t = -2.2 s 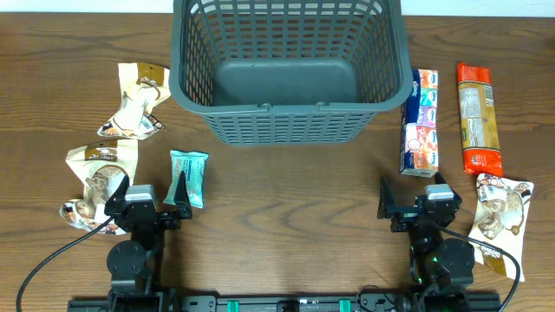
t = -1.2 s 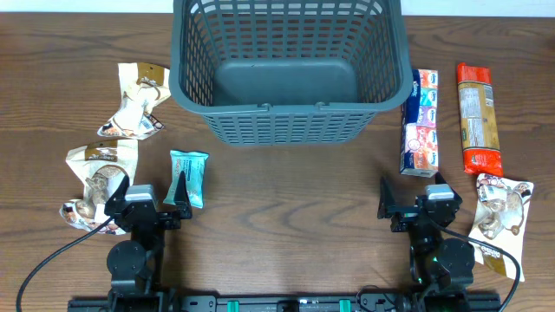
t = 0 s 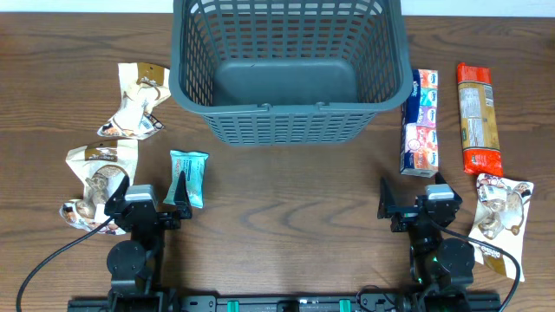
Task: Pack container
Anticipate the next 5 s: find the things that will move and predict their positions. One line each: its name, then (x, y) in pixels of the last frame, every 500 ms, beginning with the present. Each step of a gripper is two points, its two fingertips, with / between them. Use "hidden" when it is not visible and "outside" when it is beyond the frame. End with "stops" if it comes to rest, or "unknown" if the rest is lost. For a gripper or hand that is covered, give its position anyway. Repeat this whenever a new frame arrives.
robot's right gripper: (385, 179)/(431, 175) (396, 173)/(440, 176) (427, 131)/(476, 143) (430, 114)/(477, 124) (452, 106)/(491, 126) (443, 109)/(481, 124) (430, 93)/(473, 94) (413, 99)/(452, 98) (409, 106)/(447, 109) (399, 113)/(436, 118) (408, 114)/(425, 117)

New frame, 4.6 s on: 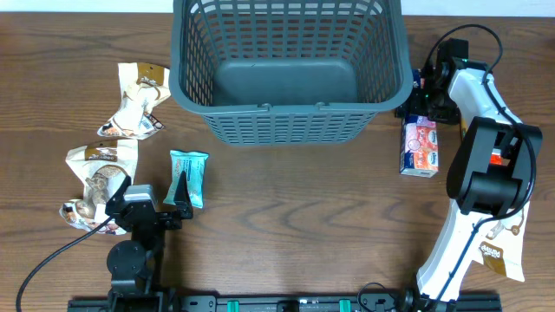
multicolour tissue multipack: (420, 123) (421, 121) (423, 114) (445, 80) (414, 47) (332, 41) (300, 63) (298, 87) (295, 95) stops
robot's right gripper: (399, 114)/(435, 120) (412, 113)/(422, 115) (412, 112)/(423, 114) (454, 35)/(468, 37) (381, 10)/outside (299, 23)/(306, 7) (281, 73)/(284, 60) (292, 94)/(298, 68) (273, 88)/(288, 49) outside (495, 79)/(545, 92)

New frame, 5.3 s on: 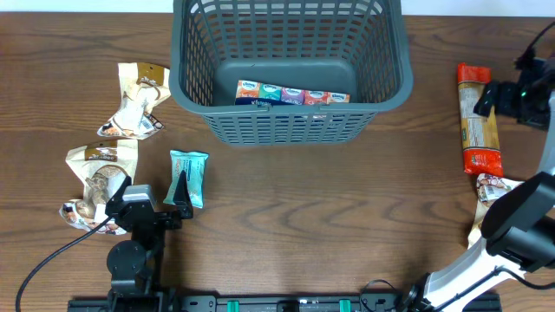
red-ended spaghetti packet: (479, 119) (479, 119) (479, 119) (479, 119) (479, 119) (477, 118) (472, 114) (457, 87) (420, 28) (362, 38) (315, 74)
robot's right gripper: (478, 110)/(523, 119) (461, 121)/(502, 123) (459, 117)/(498, 117) (457, 113)/(495, 116) (454, 116)/(491, 120) (458, 115)/(494, 122) (471, 111)/(473, 111) (443, 92)/(445, 92) outside (312, 23)/(313, 20) (305, 80)/(306, 78)

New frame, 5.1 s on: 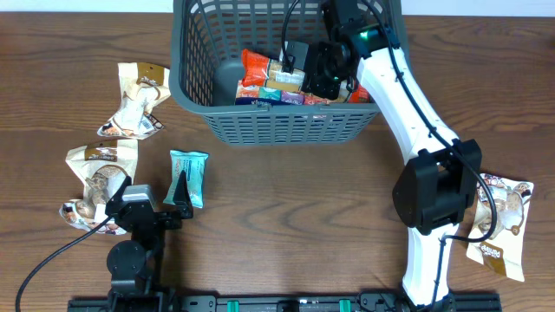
robot's right gripper: (304, 87)/(306, 79) (294, 93)/(312, 58) outside (492, 77)/(547, 93) (464, 147)/(510, 169) (488, 195)/(528, 229) (498, 187)/(543, 207) (483, 198)/(525, 213) (479, 205)/(522, 218) (473, 209)/(514, 222) (470, 199)/(508, 218)

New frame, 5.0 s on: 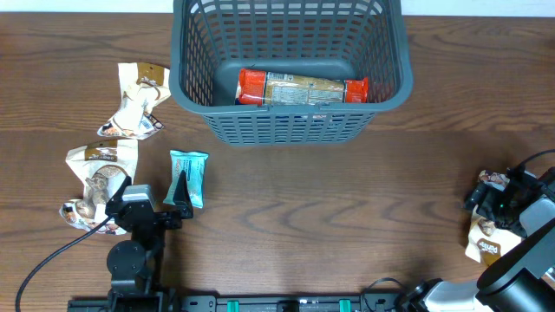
cream and brown pouch: (498, 222) (493, 213) (494, 195) (494, 134) (480, 44) (419, 22) (325, 43) (301, 66) (306, 64) stops
robot's left gripper: (131, 178)/(178, 175) (131, 178)/(178, 175) (131, 178)/(178, 175) (131, 178)/(178, 175) (131, 178)/(178, 175) (131, 178)/(178, 175) (131, 178)/(178, 175) (131, 178)/(178, 175) (131, 178)/(178, 175) (133, 183)/(177, 176) (128, 161)/(173, 147)
robot's right gripper: (470, 199)/(508, 218) (486, 206)/(494, 210) (481, 189)/(484, 191) (488, 117)/(491, 118) (471, 9)/(475, 8) outside (322, 36)/(324, 32) (299, 75)/(310, 48) (289, 83)/(305, 48) (285, 71)/(315, 35) (454, 17)/(510, 15)

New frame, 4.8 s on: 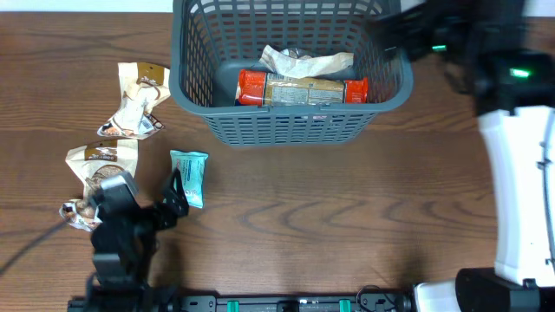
small teal packet: (186, 179) (186, 179) (186, 179) (186, 179) (186, 179) (186, 179) (186, 179) (184, 179) (180, 178) (176, 176) (173, 175)
robot's left gripper: (130, 185)/(173, 172) (134, 146)/(181, 134) (137, 158)/(184, 153) (150, 175)/(192, 176) (155, 185)/(195, 186) (158, 181)/(198, 180) (159, 183)/(198, 182) (157, 185)/(197, 184) (164, 182)/(188, 182) (171, 182)/(179, 181) (161, 163)/(169, 162)
robot's right gripper: (380, 19)/outside (490, 54)/(541, 66) (455, 105)/(495, 119) (456, 104)/(495, 117) stops

